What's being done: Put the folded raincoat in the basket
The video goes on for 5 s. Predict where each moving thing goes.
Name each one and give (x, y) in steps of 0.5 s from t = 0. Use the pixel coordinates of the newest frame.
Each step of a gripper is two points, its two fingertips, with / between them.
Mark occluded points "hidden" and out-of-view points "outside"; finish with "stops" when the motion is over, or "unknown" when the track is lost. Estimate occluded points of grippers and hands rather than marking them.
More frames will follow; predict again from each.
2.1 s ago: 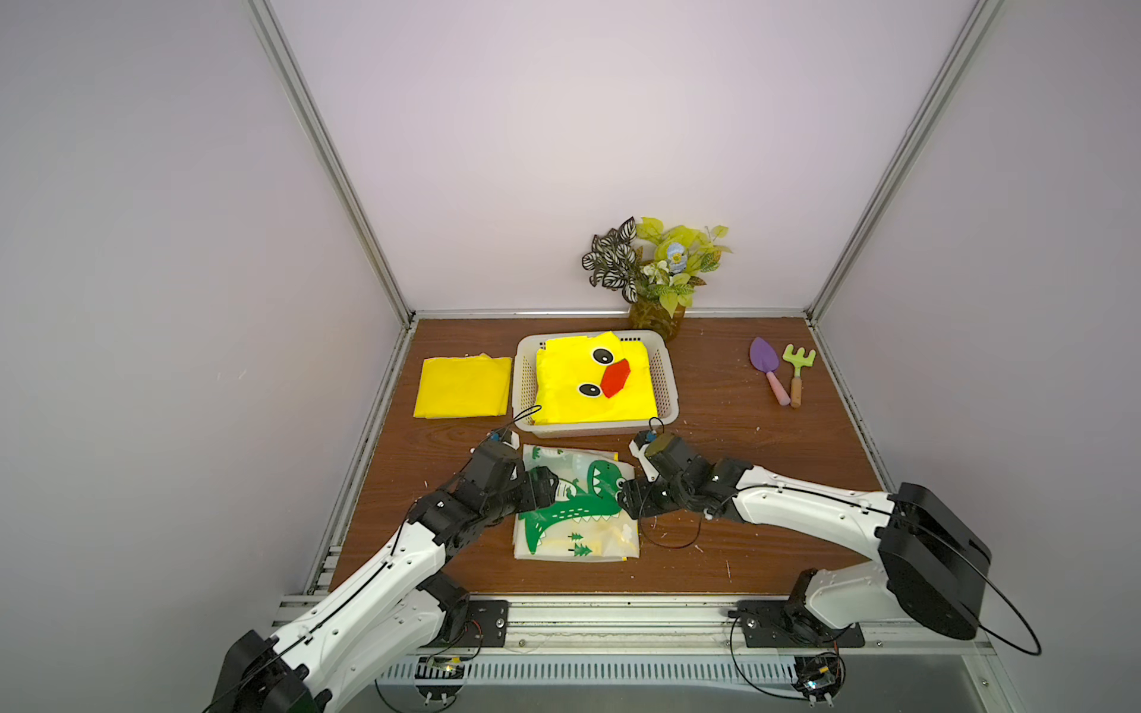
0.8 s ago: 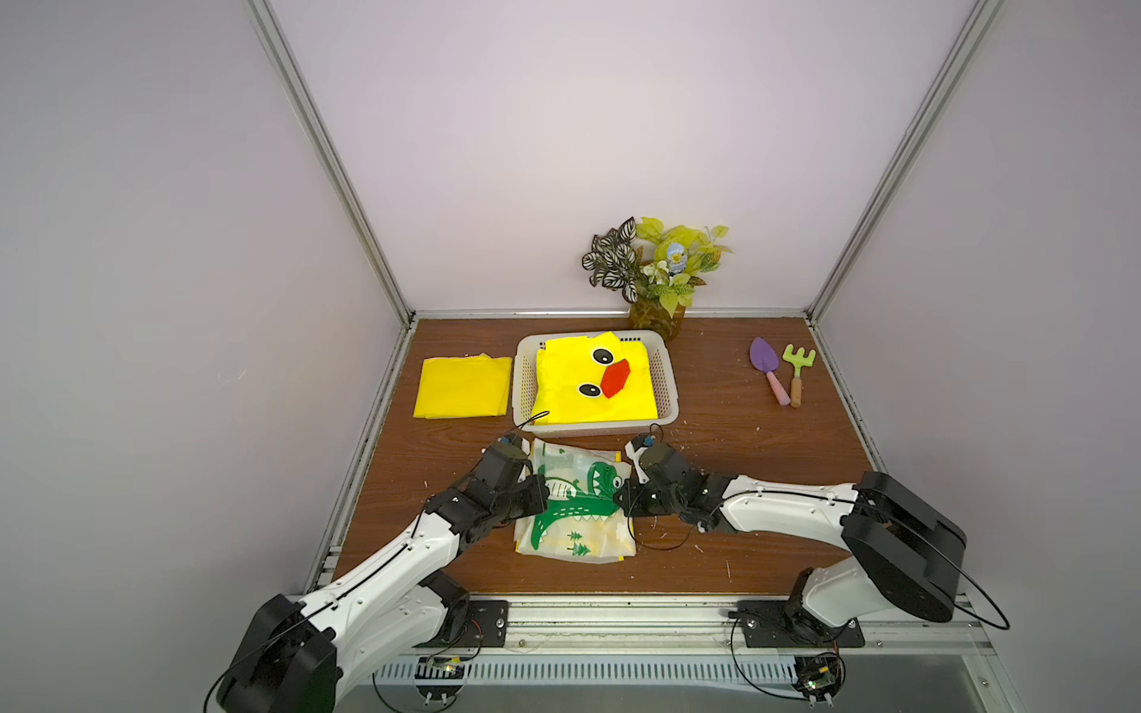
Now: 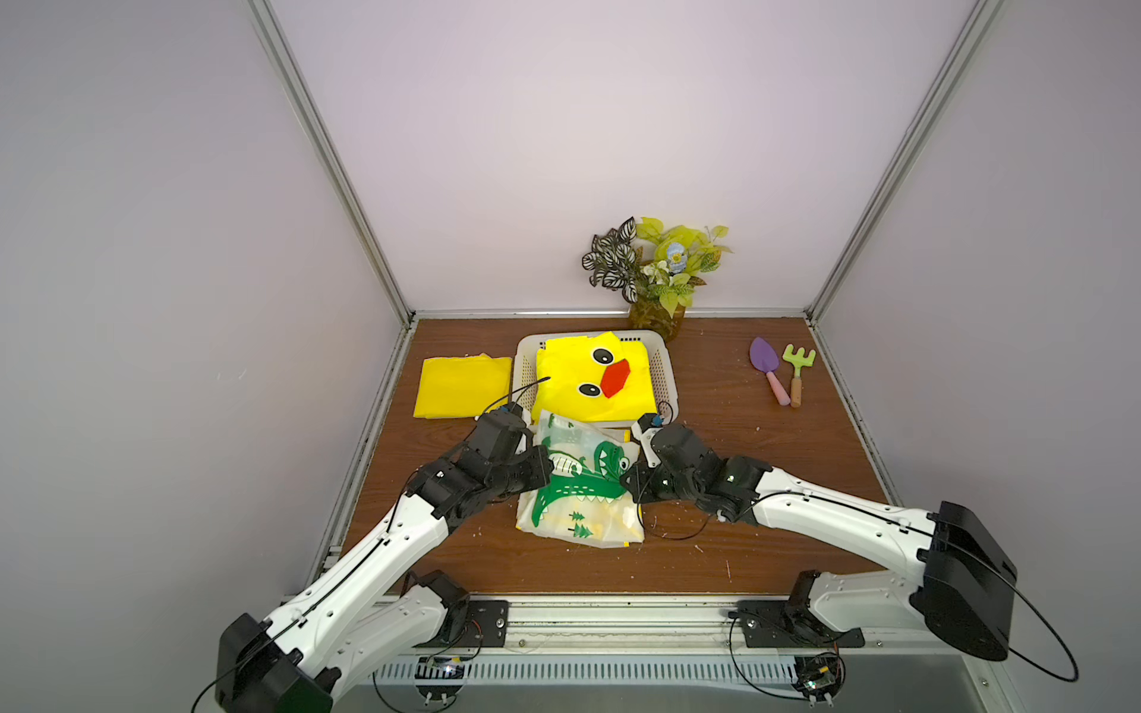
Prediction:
folded green dinosaur raincoat: (581, 483) (587, 430) (593, 379) stops
robot's left gripper: (550, 464)/(551, 464) (559, 412)/(561, 411) (561, 365)/(562, 364) (564, 360)/(566, 360) (540, 350)/(578, 341) (569, 338)/(592, 327) (564, 367)/(593, 353) (473, 332)/(508, 309) (470, 374)/(492, 358) (463, 388)/(487, 370) (470, 409)/(495, 389)
robot's right gripper: (619, 482)/(622, 482) (628, 427)/(630, 427) (623, 376)/(626, 376) (624, 362)/(627, 363) (618, 344)/(635, 348) (620, 333)/(630, 336) (615, 371)/(626, 376) (616, 336)/(631, 340) (594, 387)/(609, 387) (599, 396)/(615, 395) (607, 410)/(621, 410)

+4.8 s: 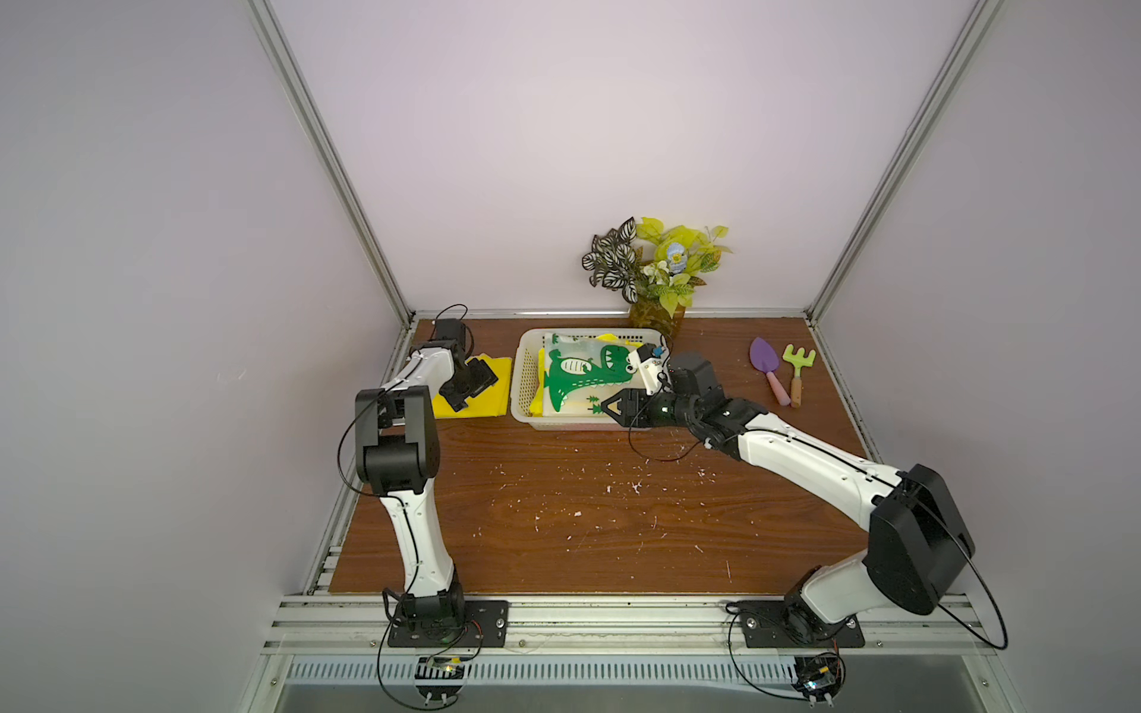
folded plain yellow raincoat: (463, 387) (463, 389) (463, 389) (465, 390) (465, 398) (466, 436) (469, 478) stops
robot's left gripper: (468, 402)/(492, 383) (468, 435)/(496, 414) (470, 432)/(490, 416) (483, 380)/(484, 379) (473, 403)/(474, 402) (467, 453)/(468, 453) (474, 507)/(475, 507) (468, 467)/(487, 454) (447, 460)/(477, 438) (442, 456)/(472, 430) (447, 469)/(477, 440)
robot's right gripper: (601, 405)/(615, 405) (615, 418)/(630, 418) (618, 423)/(631, 423) (618, 421)/(629, 421) (613, 427)/(624, 427) (608, 426)/(620, 427) (593, 442)/(610, 442) (545, 473)/(569, 471) (511, 500)/(538, 499) (493, 493)/(513, 494) (521, 502)/(521, 502)

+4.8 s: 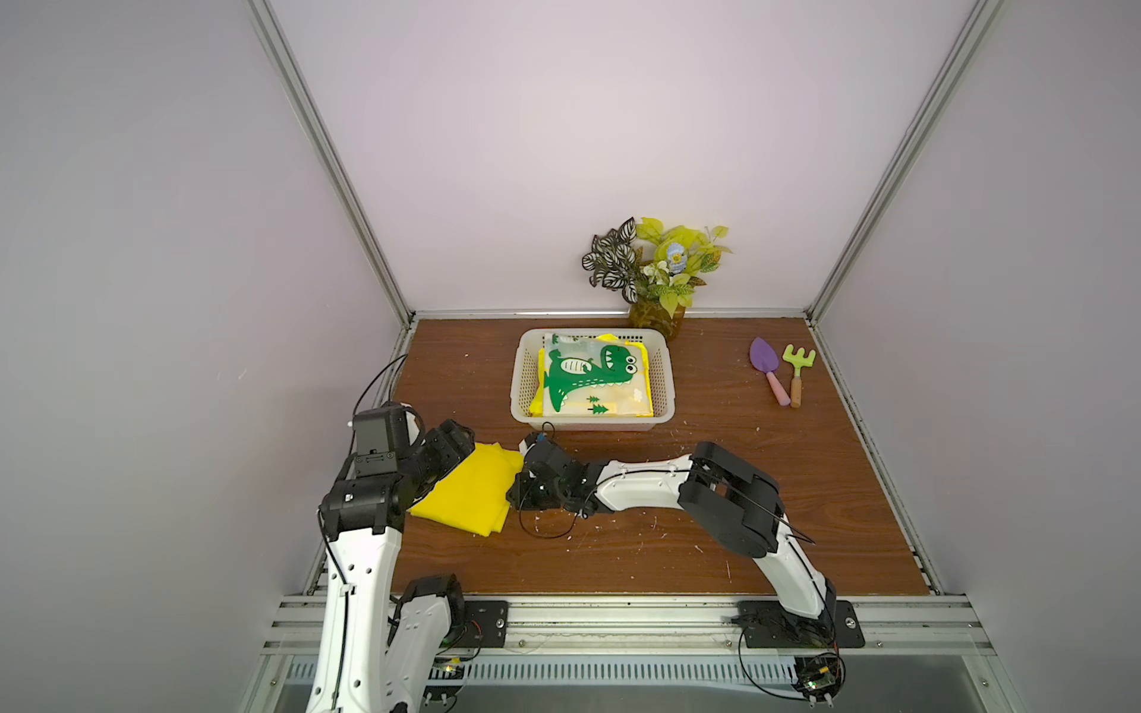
folded plain yellow raincoat: (469, 487) (469, 485) (469, 485) (466, 485) (463, 484) (459, 483) (482, 484) (554, 493) (583, 502) stops
robot's left gripper: (443, 460)/(472, 432) (452, 479)/(483, 449) (454, 491)/(488, 460) (437, 455)/(473, 423) (435, 457)/(470, 424) (434, 458)/(470, 425) (435, 458)/(471, 427) (456, 475)/(491, 446) (502, 504)/(540, 487) (516, 507)/(551, 495) (542, 504)/(573, 499)
robot's right gripper: (506, 497)/(512, 497) (558, 513)/(558, 513) (575, 516)/(594, 511) (497, 486)/(520, 489) (493, 482)/(516, 486) (495, 480)/(501, 481) (528, 479)/(528, 479) (612, 493)/(612, 493) (641, 506)/(641, 506) stops

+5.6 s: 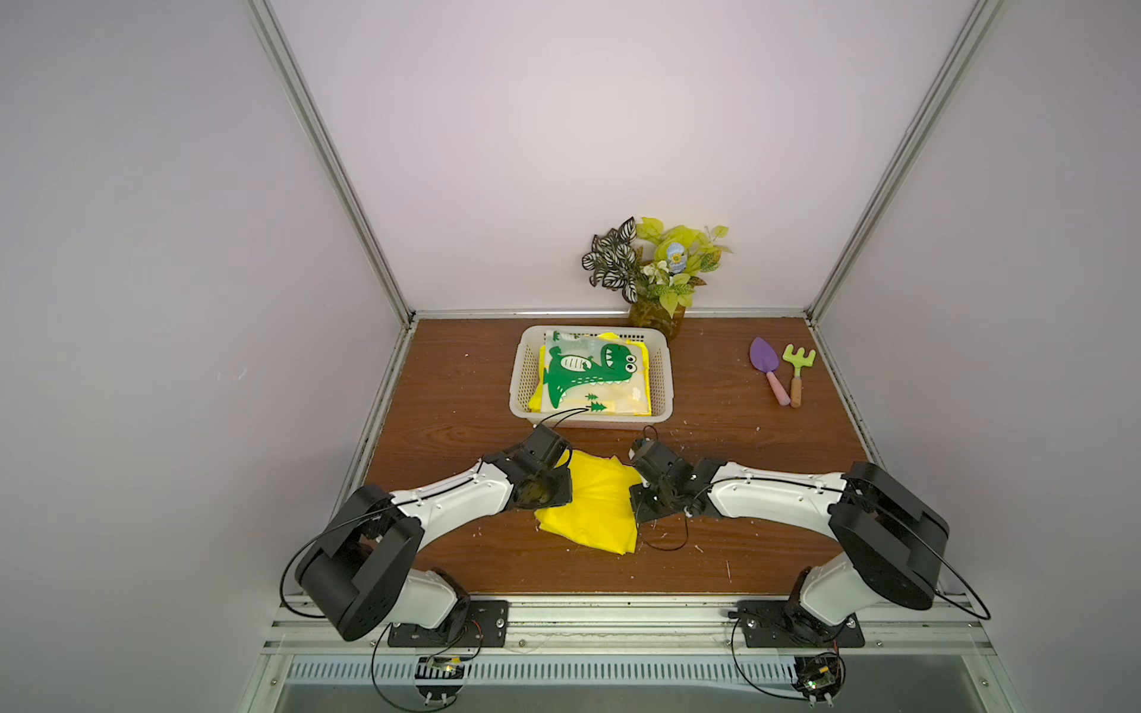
folded plain yellow raincoat: (590, 499) (590, 496) (590, 480) (596, 452) (606, 408) (608, 378) (603, 368) (595, 380) stops
robot's left gripper: (560, 494)/(567, 493) (566, 488)/(567, 488) (566, 469)/(567, 469) (572, 446)/(573, 446) (594, 395)/(595, 394) (613, 340)/(615, 340) (576, 359)/(577, 359) (571, 376)/(572, 376) (552, 372)/(585, 367) (524, 352)/(566, 346) (452, 400)/(500, 387)
robot's right gripper: (636, 506)/(636, 506) (637, 506)/(637, 506) (638, 490)/(638, 490) (638, 471)/(638, 471) (638, 429)/(638, 429) (647, 380)/(647, 380) (642, 376)/(642, 376) (634, 388)/(634, 388) (627, 384)/(645, 383) (631, 367)/(670, 364) (700, 405)/(746, 408)

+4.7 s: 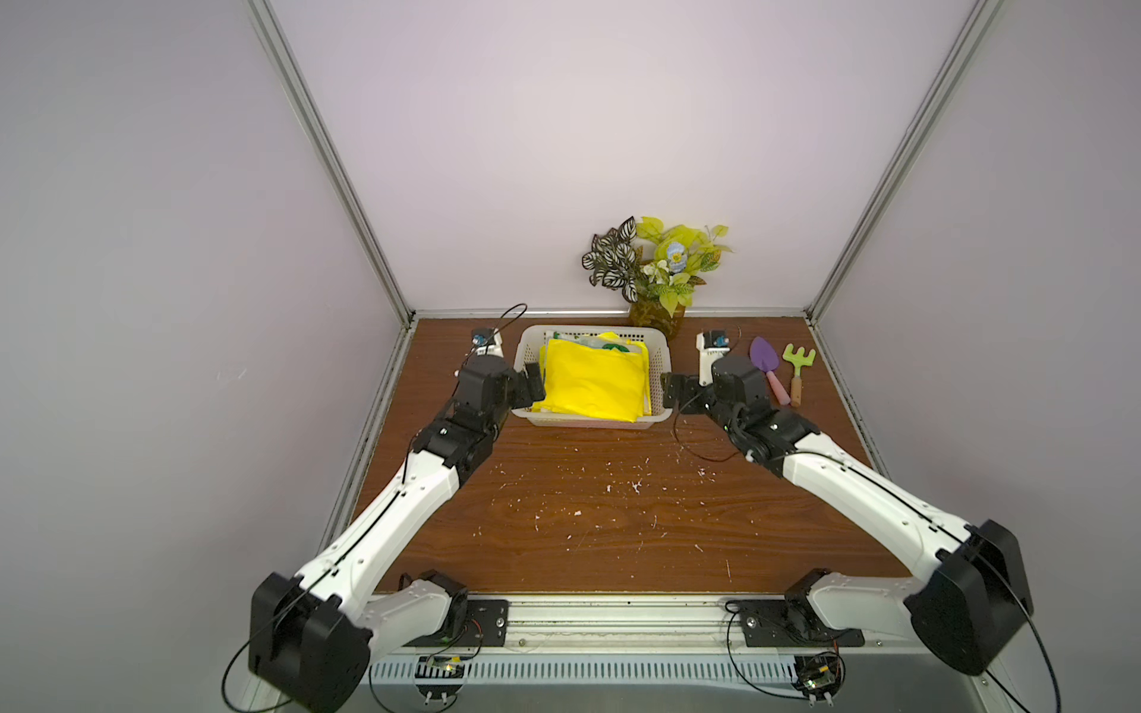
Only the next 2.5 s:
robot's left gripper: (491, 371)/(536, 364) (438, 424)/(485, 411) (421, 433)/(466, 416) (437, 429)/(480, 421) (438, 414)/(483, 407) (439, 413)/(484, 407)
robot's right gripper: (660, 376)/(702, 374) (725, 422)/(772, 427) (758, 412)/(803, 422) (759, 406)/(804, 415) (748, 412)/(793, 417) (748, 412)/(794, 417)

